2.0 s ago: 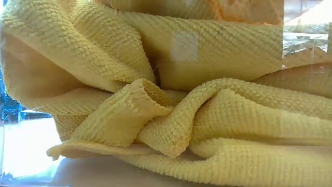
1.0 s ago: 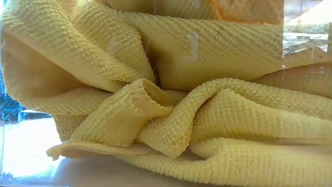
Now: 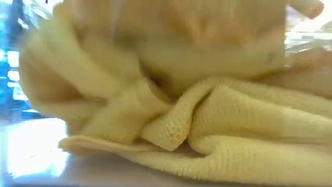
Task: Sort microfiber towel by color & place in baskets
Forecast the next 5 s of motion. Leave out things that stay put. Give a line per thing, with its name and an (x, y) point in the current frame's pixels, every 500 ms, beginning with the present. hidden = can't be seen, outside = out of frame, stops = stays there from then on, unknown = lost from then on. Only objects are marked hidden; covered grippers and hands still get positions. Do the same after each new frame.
clear plastic bin of yellow towels: (174, 91) (187, 89) (187, 87) (187, 87) (180, 89) (174, 90) stops

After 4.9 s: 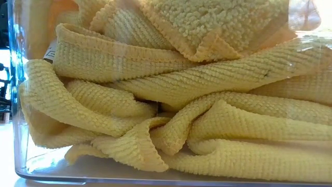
clear plastic bin of yellow towels: (174, 90) (174, 90) (174, 90) (174, 90) (174, 90) (174, 90) (174, 90) (174, 90) (174, 90) (170, 91) (165, 92)

